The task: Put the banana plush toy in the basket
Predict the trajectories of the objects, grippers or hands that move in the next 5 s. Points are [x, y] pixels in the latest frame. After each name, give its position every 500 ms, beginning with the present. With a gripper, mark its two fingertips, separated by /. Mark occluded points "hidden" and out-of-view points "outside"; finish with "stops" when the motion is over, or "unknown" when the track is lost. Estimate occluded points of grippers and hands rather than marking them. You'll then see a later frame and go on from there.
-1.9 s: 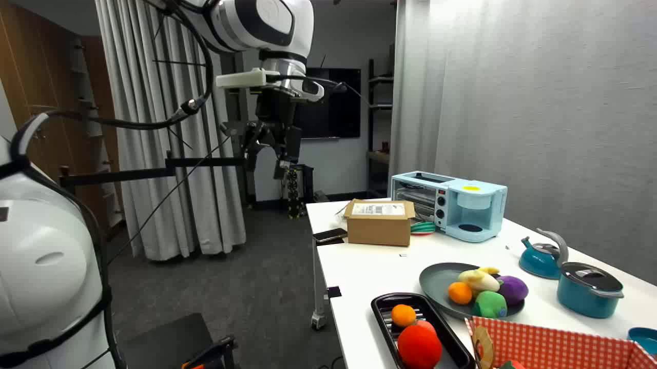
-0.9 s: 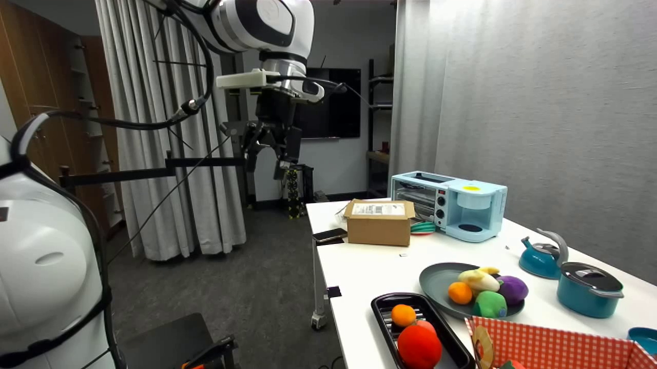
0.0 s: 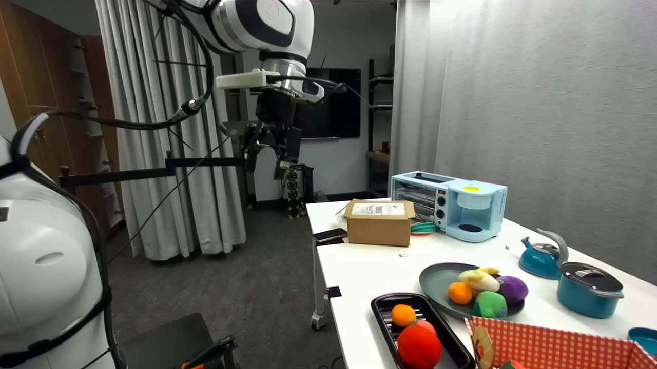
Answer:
gripper: [277, 179]/[251, 172] [277, 179]/[251, 172] [289, 181]/[263, 175] [334, 191]/[305, 187] [380, 198]/[349, 196] [422, 200]/[389, 198] [443, 228]/[410, 223] [466, 239]/[431, 234] [478, 256]/[442, 249] [479, 269]/[443, 263] [499, 266]/[460, 261]

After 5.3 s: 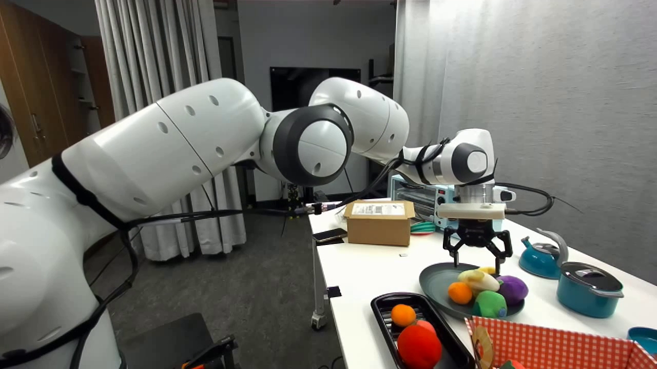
banana plush toy: [479, 279] [480, 280] [480, 281] [480, 283] [483, 278] [488, 248] [499, 225] [511, 216] [518, 217] [527, 234] [535, 257]
gripper: [496, 273]/[458, 267] [490, 280]/[454, 274] [490, 288]/[463, 283] [480, 291]/[475, 290] [480, 285]/[479, 285] [485, 246]/[484, 246] [496, 223]/[495, 223] [499, 218]/[498, 218] [501, 220]/[501, 219] [503, 226]/[502, 226] [509, 247]/[509, 246]

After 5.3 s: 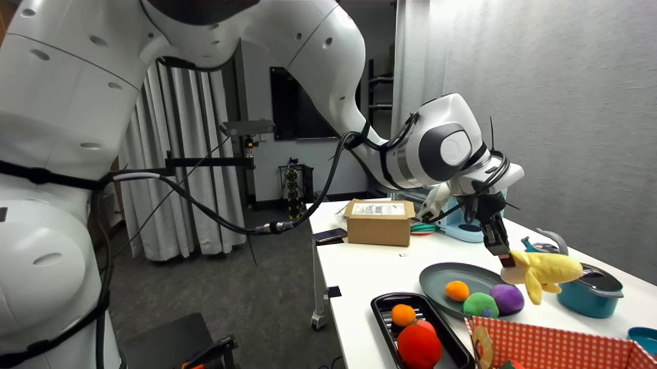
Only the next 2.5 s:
banana plush toy: [541, 272] [531, 289] [516, 305] [509, 339] [512, 343] [512, 343]
gripper: [509, 265]/[509, 264] [497, 279]/[497, 278] [482, 291]/[482, 290] [472, 302]/[476, 295] [463, 307]/[479, 283] [459, 309]/[478, 278]

